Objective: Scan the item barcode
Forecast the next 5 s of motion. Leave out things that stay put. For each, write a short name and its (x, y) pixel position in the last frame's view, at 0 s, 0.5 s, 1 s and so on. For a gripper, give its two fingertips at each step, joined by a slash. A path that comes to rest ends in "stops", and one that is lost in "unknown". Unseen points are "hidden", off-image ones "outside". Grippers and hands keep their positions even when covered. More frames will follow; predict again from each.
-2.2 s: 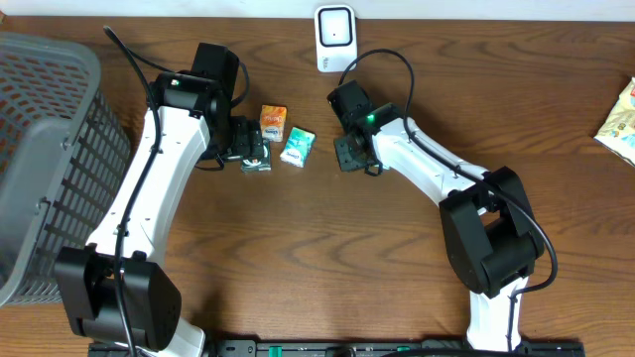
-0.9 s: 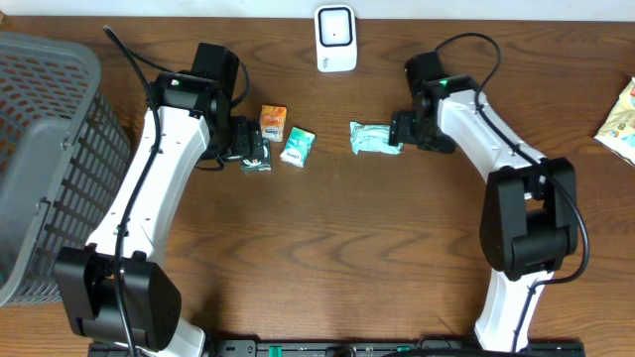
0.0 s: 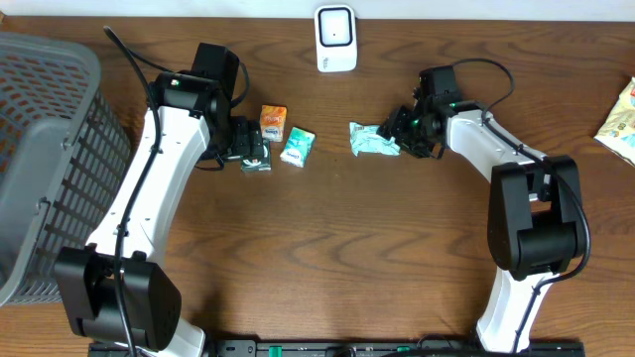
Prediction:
pale teal soft wipes packet: (374, 139) (358, 136) (360, 103) (358, 93) (386, 107) hidden hidden (387, 151) stops
robot's right gripper: (380, 132)/(398, 143) (376, 133)/(376, 133) (378, 93)/(378, 93) (378, 85)/(378, 85) (405, 101)/(405, 101) (420, 120)/(420, 120) (385, 155)/(398, 146) (355, 142)/(400, 123) (389, 134)/(423, 119) (388, 164)/(415, 145) (377, 169)/(406, 144)

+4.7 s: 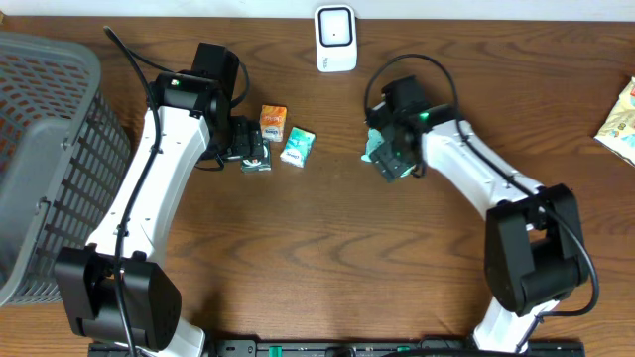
pale teal soft wipes packet: (390, 152) (389, 153) (387, 153) (386, 152) (382, 136) (371, 75) (351, 14) hidden hidden hidden (591, 117)
robot's right gripper: (383, 167)/(412, 145) (381, 168)/(409, 144) (384, 167)/(406, 150) (386, 159)/(399, 149) (397, 148)/(400, 146) (384, 86)/(384, 86) (365, 20)/(365, 20) (339, 8)/(339, 8) (344, 15)/(344, 15) (453, 29)/(453, 29) (547, 91)/(596, 88)

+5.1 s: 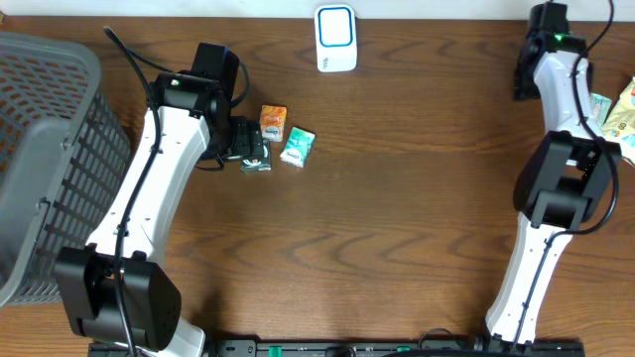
small teal tissue pack: (298, 147) (298, 147) (298, 147) (298, 147) (298, 147) (298, 147) (298, 147) (298, 147) (309, 149) (328, 152) (335, 151)
robot's right gripper: (532, 91)/(580, 89) (375, 97)/(411, 97) (305, 146)/(340, 136) (290, 160)/(326, 146) (292, 162)/(327, 148) (290, 164)/(325, 152) (287, 155)/(325, 148) (312, 134)/(349, 136) (300, 145)/(320, 146) (349, 140)/(367, 139) (325, 131)/(348, 128)

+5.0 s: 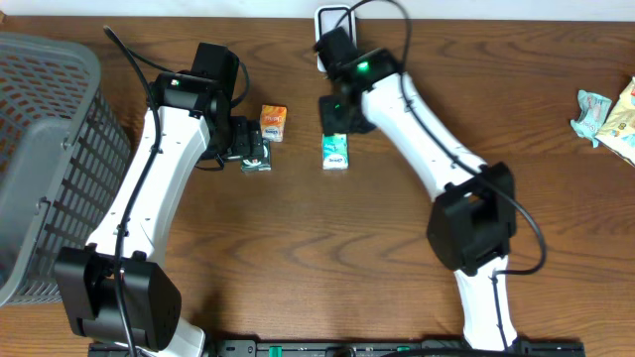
small teal tissue pack: (335, 151) (334, 148) (333, 146) (328, 143) (322, 146) (334, 164) (341, 163) (341, 163) (342, 164) (345, 142) (356, 113)
robot's right gripper: (325, 131)/(348, 128) (324, 156)/(336, 153) (334, 153)/(334, 153) (330, 135)/(330, 135) (324, 146)/(324, 146) (364, 164)/(365, 164) (363, 142)/(390, 154) (340, 154)/(360, 155) (344, 166)/(347, 166) (349, 142)/(349, 142) (367, 93)/(367, 93)

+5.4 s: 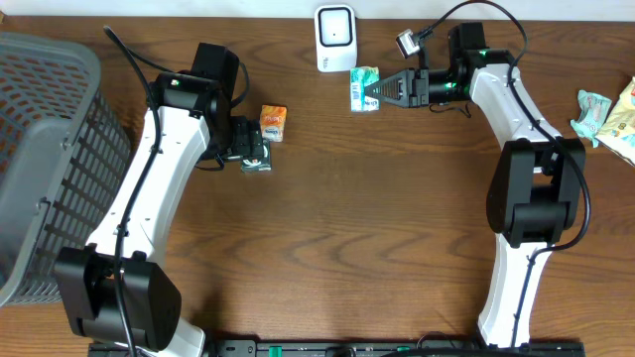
pale teal soft wipes packet: (591, 117) (591, 117) (591, 117) (591, 117) (591, 117) (591, 117) (591, 117) (591, 117) (591, 117) (598, 120) (603, 123)
small teal tissue pack: (364, 89) (367, 116) (371, 40) hidden hidden hidden hidden (541, 91) hidden hidden (583, 107)
robot's right gripper: (367, 90)/(367, 90) (372, 116)/(372, 116) (371, 31)/(371, 31) (351, 11)/(351, 11) (363, 17)/(363, 17) (501, 75)/(516, 69) (504, 100)/(547, 96) (505, 52)/(506, 52) (514, 63)/(514, 63) (567, 100)/(567, 100) (490, 43)/(511, 50)

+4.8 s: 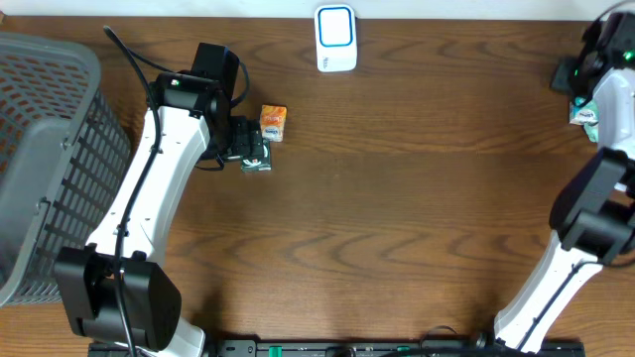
small orange tissue pack: (273, 123) (273, 123) (273, 123) (273, 123) (296, 126) (373, 128) (370, 128) (356, 131) (341, 134) (349, 140) (357, 144)
robot's right gripper: (558, 71)/(568, 74) (374, 57)/(403, 59) (268, 110)/(297, 112) (272, 119)/(291, 122) (311, 128)/(311, 128) (369, 111)/(403, 109) (345, 133)/(376, 127) (368, 136)/(368, 136) (337, 130)/(337, 130) (394, 144)/(404, 149) (362, 125)/(381, 127)

